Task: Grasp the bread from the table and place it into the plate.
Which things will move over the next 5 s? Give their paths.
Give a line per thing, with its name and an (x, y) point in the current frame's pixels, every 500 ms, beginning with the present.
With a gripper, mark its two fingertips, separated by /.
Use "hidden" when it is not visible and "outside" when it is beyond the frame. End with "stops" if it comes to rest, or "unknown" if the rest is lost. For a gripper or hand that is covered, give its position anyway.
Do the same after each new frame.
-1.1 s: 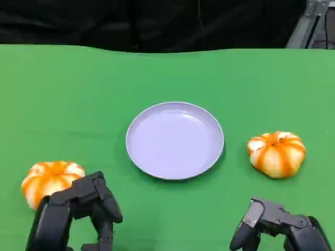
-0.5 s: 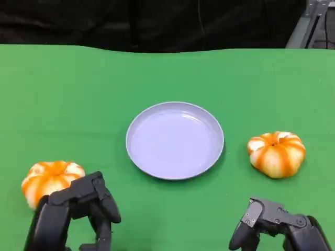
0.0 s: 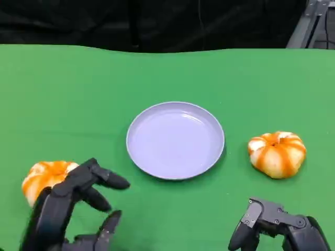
orange striped bread roll: (53, 186) (53, 186) (53, 186) (57, 179) (81, 158) (128, 131) (153, 126) (164, 137) (172, 145) stops
left gripper: (120, 211)/(129, 186) (86, 201)/(97, 143) (68, 200)/(72, 157) (64, 194)/(62, 163) (87, 175)/(89, 145) (128, 151)/(137, 121) (148, 146)/(163, 110) (154, 153)/(174, 108) (158, 161)/(177, 107) (147, 167)/(150, 111) (108, 188)/(125, 166)

